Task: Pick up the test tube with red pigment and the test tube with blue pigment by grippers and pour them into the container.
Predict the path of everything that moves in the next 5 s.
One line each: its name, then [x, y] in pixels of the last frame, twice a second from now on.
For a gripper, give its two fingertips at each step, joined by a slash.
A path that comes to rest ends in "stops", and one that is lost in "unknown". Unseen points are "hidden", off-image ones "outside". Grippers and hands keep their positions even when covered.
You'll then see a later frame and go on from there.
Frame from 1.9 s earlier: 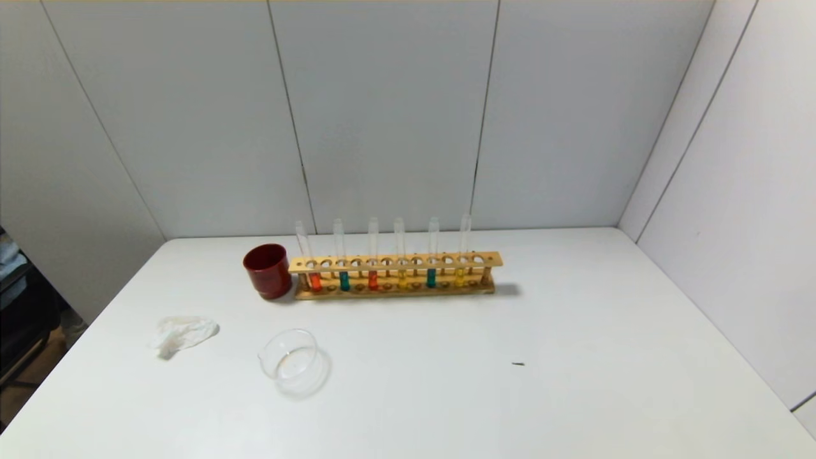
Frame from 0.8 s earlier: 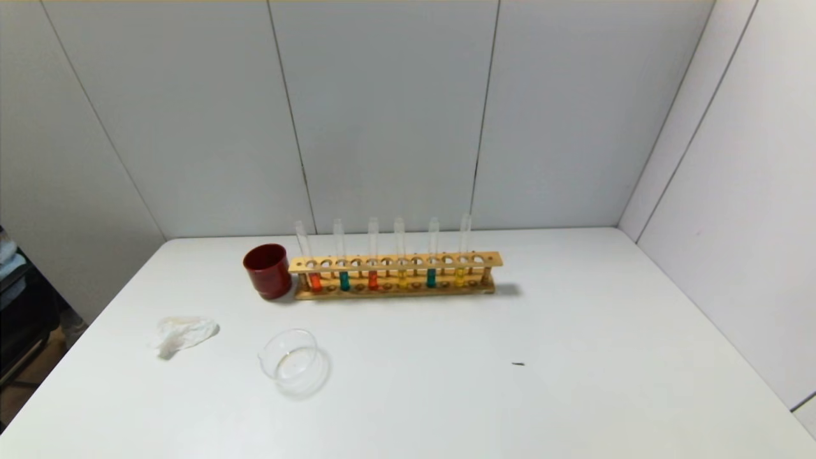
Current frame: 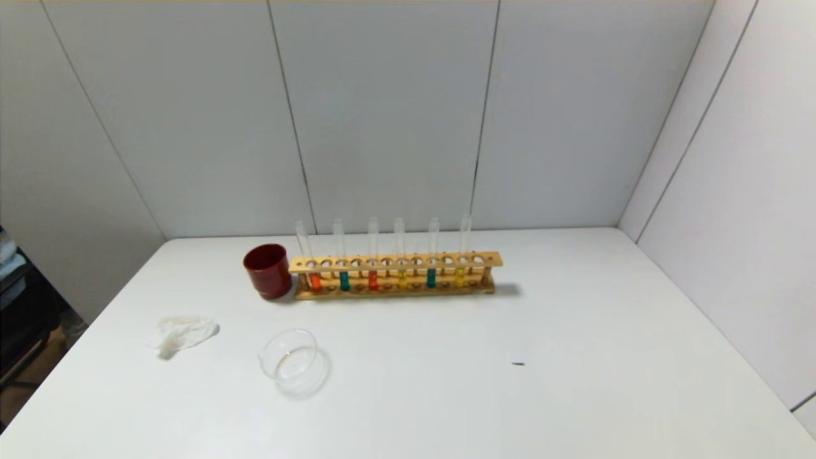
test tube with red pigment: [309, 256] [309, 256] [309, 256] [309, 256] [309, 256] [309, 256] [309, 256] [307, 255] [304, 243] [282, 206] [245, 192]
robot's left gripper: outside outside/[57, 314] [124, 192]/[194, 196] [223, 210]/[275, 210] [253, 228]/[302, 231] [270, 236]/[316, 239] [284, 237]/[325, 240] [302, 241]/[313, 242] [302, 233]/[309, 233] [284, 185]/[292, 185] [245, 172]/[254, 173]

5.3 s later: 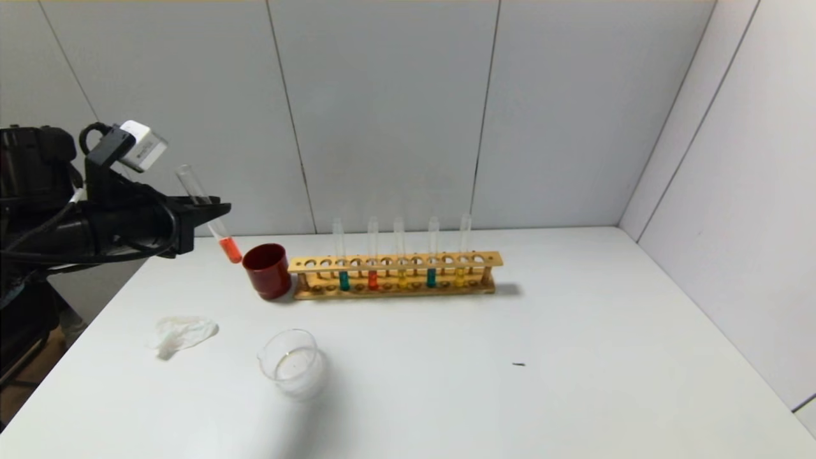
test tube with red pigment: [210, 214] [206, 229] [220, 241] [228, 256] [233, 272] [242, 279] [247, 279] [252, 278] [259, 277] stops
robot's left gripper: [214, 199]/[221, 203] [206, 211]/[211, 219] [234, 226]/[238, 235] [241, 246]/[243, 256] [247, 260]/[250, 270] [254, 265]/[256, 275] [259, 271]/[260, 280] [263, 267]/[264, 275] [273, 271]/[273, 279] stops

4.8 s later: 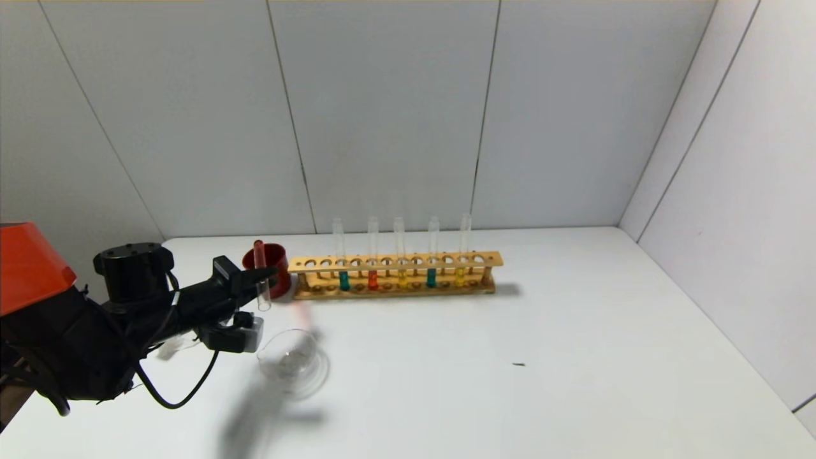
test tube with red pigment: [261, 275] [264, 274] [265, 272] [266, 271] [266, 265] [264, 257] [262, 251] [260, 244] [260, 242] [243, 238] [218, 211]
robot's left gripper: [275, 270]/[274, 278] [277, 269]/[275, 276] [277, 266]/[276, 273] [279, 266]/[278, 273] [278, 260]/[276, 267] [276, 255]/[274, 261] [275, 250]/[273, 256] [274, 242]/[272, 248] [273, 240]/[271, 246] [248, 232]/[249, 240] [215, 203]/[222, 211]

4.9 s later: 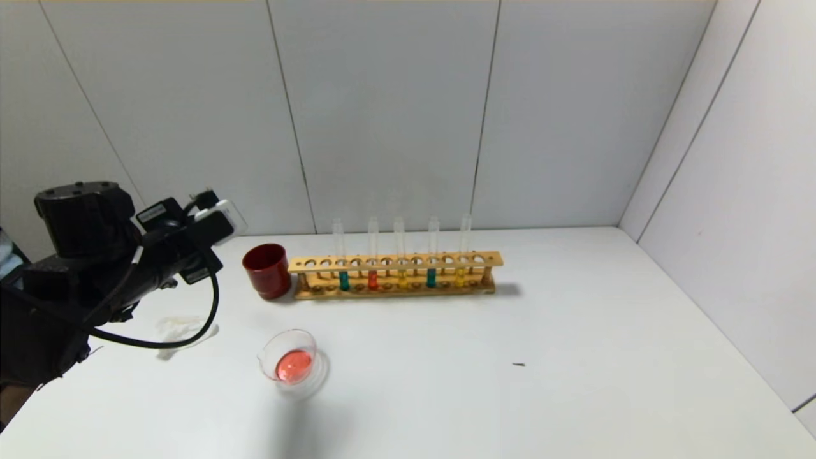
test tube with red pigment: [221, 214] [205, 193] [219, 207] [238, 210] [252, 223] [262, 240] [267, 245] [272, 250] stops
robot's left gripper: [215, 211]/[222, 220] [201, 172]/[212, 175] [216, 192]/[226, 192] [236, 196]/[245, 196] [252, 207]/[260, 207] [259, 219]/[267, 220] [254, 224]/[276, 225] [238, 219]/[285, 222] [232, 212]/[285, 217] [261, 225]/[317, 233] [292, 234]/[344, 243]

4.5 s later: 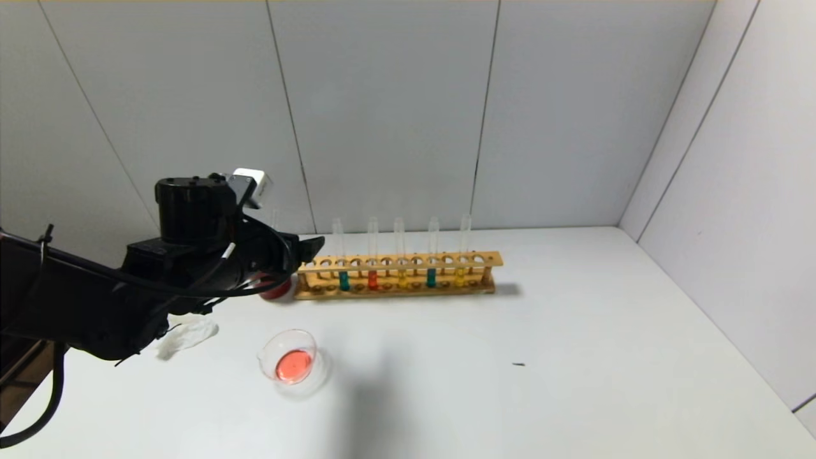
test tube with blue pigment: [342, 255] [342, 255] [342, 255] [342, 255] [342, 255] [342, 254] [326, 231] [306, 203] [269, 224] [236, 264] [231, 278]
robot's left gripper: [264, 226]/[320, 234] [293, 234]/[345, 243] [307, 235]/[355, 242] [313, 233]/[360, 239] [326, 236]/[352, 239] [336, 239]/[344, 241] [333, 221]/[341, 222] [316, 180]/[325, 182] [275, 204]/[283, 208] [246, 245]/[251, 253] [243, 265]/[246, 275]

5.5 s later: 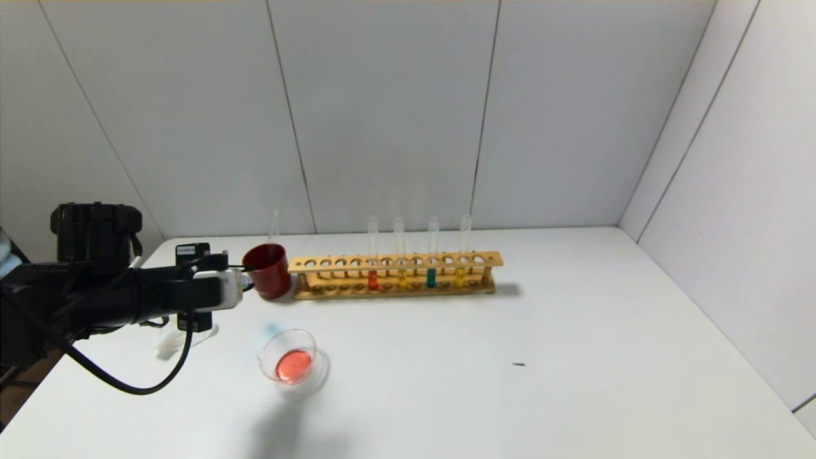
test tube with blue pigment: [232, 279] [230, 292] [239, 284] [248, 283] [252, 284] [262, 279] [265, 276] [264, 271] [264, 264] stops
robot's left gripper: [248, 269]/[249, 279] [243, 287]/[242, 297] [255, 271]/[253, 280] [262, 280]/[259, 288] [264, 283]/[260, 290] [275, 274]/[272, 281] [277, 275]/[273, 282] [277, 270]/[273, 276] [277, 263]/[273, 269] stops

